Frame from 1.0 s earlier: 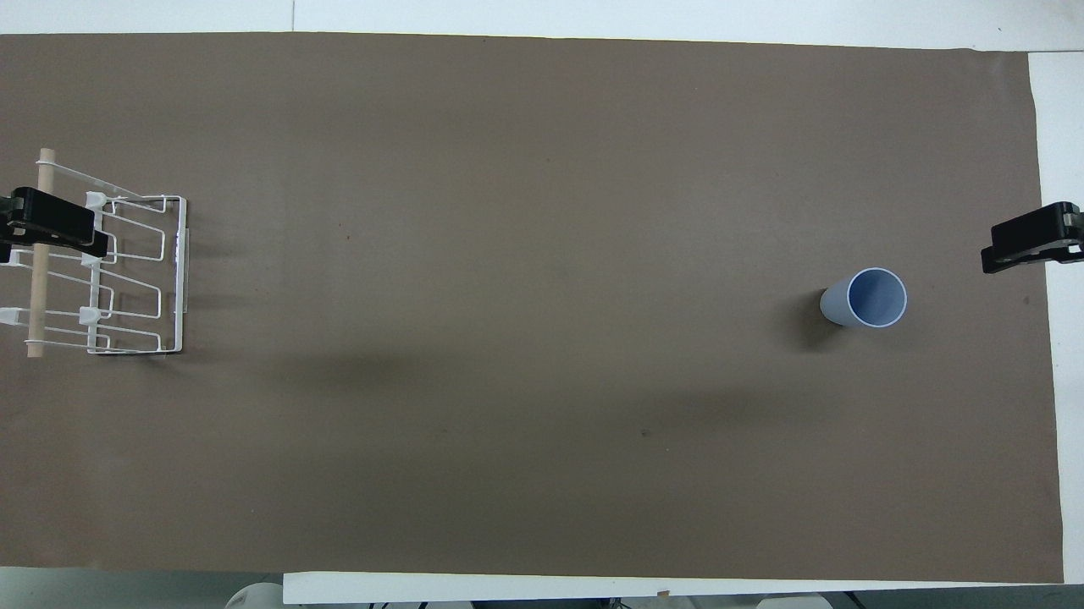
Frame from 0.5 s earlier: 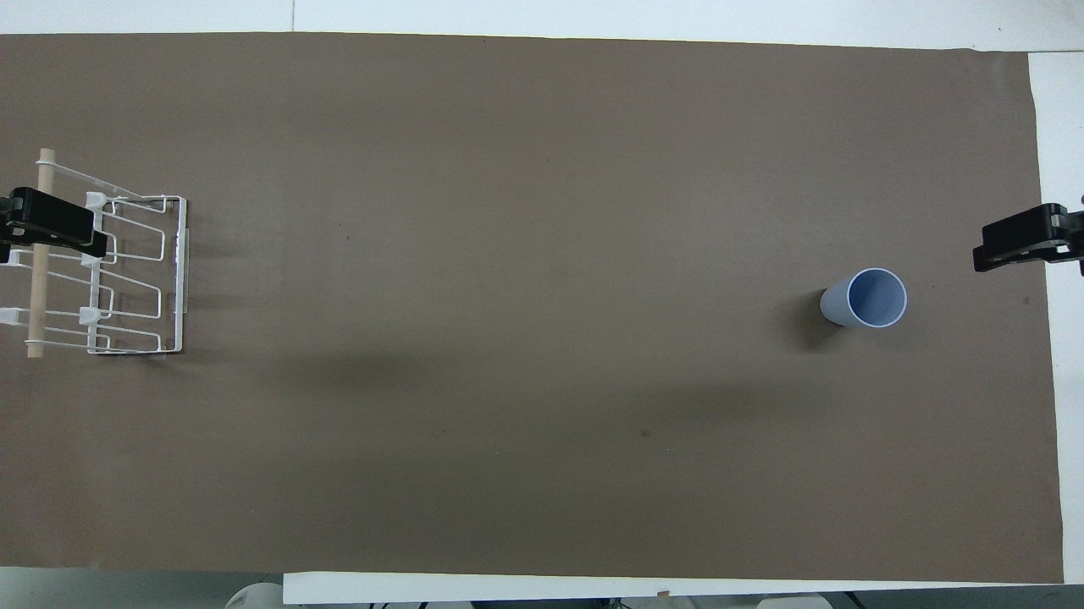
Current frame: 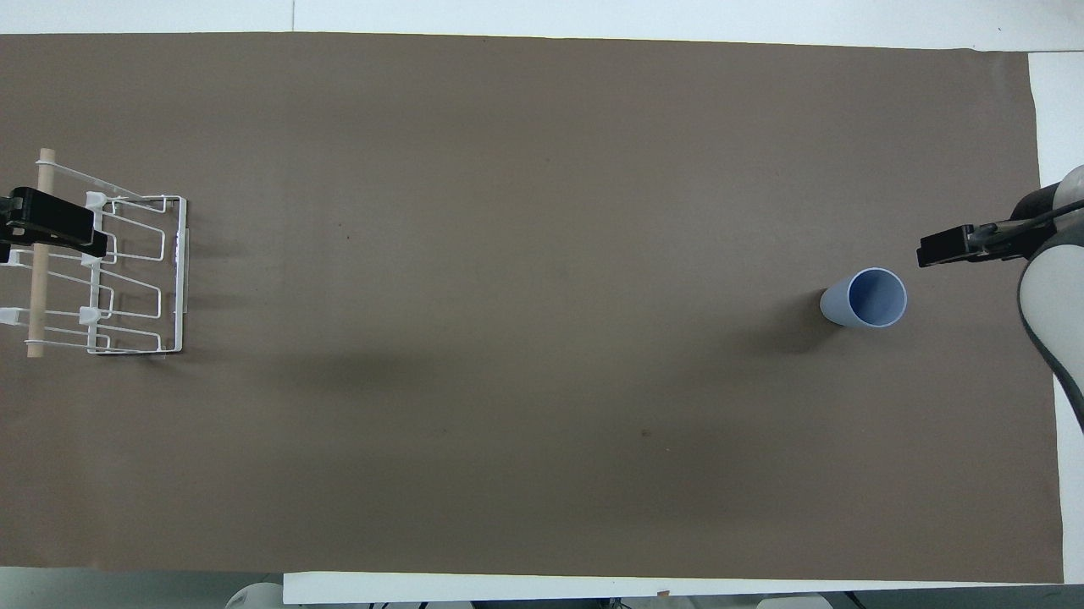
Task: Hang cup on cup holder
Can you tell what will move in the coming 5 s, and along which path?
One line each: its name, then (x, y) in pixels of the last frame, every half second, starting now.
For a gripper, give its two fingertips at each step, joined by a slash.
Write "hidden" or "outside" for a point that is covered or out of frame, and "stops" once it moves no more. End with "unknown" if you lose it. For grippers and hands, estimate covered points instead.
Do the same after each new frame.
blue cup: (865, 298) (865, 298) (864, 298) (864, 299) (849, 290) (662, 247) (516, 264) (445, 279) (422, 293) (395, 292) (280, 284)
robot's left gripper: (96, 246)/(6, 252) (96, 246)/(6, 252) (96, 246)/(6, 252) (96, 246)/(6, 252) (96, 247)/(6, 255) (157, 215)/(85, 272) (258, 199)/(226, 289) (386, 228)/(373, 314) (426, 263)/(417, 331) (420, 267)/(413, 334) (282, 244)/(267, 305)
robot's right gripper: (998, 252)/(921, 258) (947, 276)/(886, 287) (920, 285)/(871, 300) (893, 293)/(889, 294) (872, 281)/(869, 283) (684, 249)/(682, 249) (538, 274)/(535, 273) (479, 292)/(476, 291) (456, 308)/(453, 307) (473, 295)/(455, 287) (714, 237)/(658, 222)

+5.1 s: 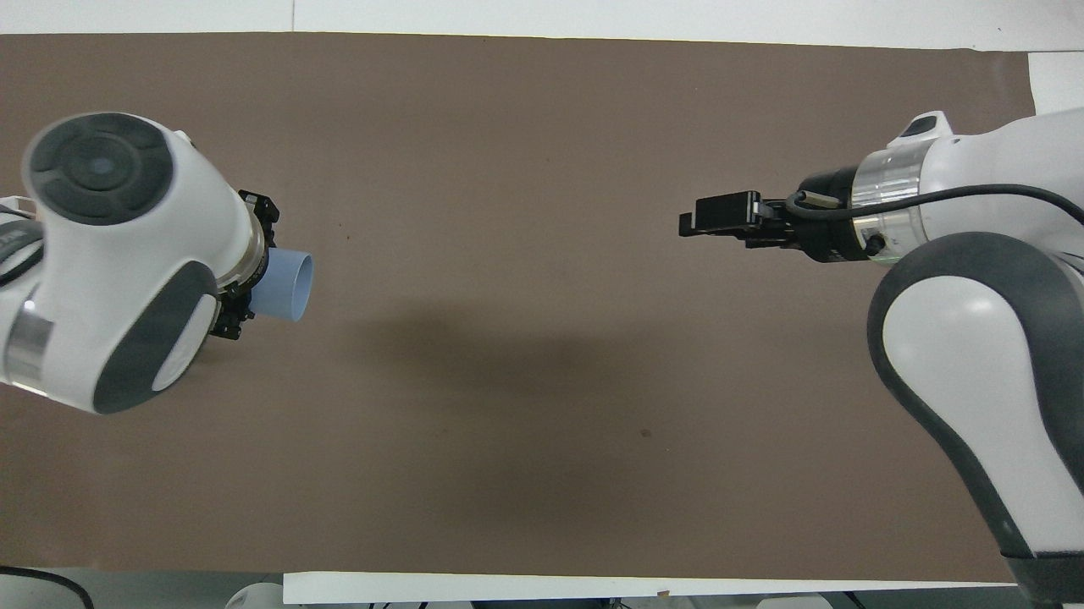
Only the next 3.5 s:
blue cup: (264, 283) (134, 230) (104, 203) (78, 190) (114, 191) (124, 206) hidden (125, 206)
robot's left gripper: (265, 249)/(247, 308) (140, 210)/(126, 269) (97, 179)/(89, 239) (55, 167)/(47, 224) (115, 166)/(98, 219) (69, 137)/(56, 207) outside (39, 184)/outside
robot's right gripper: (743, 238)/(683, 226) (994, 251)/(902, 250) outside/(975, 258) outside/(1002, 259) outside/(996, 268) outside/(996, 274) outside/(1006, 277) outside/(1000, 278)

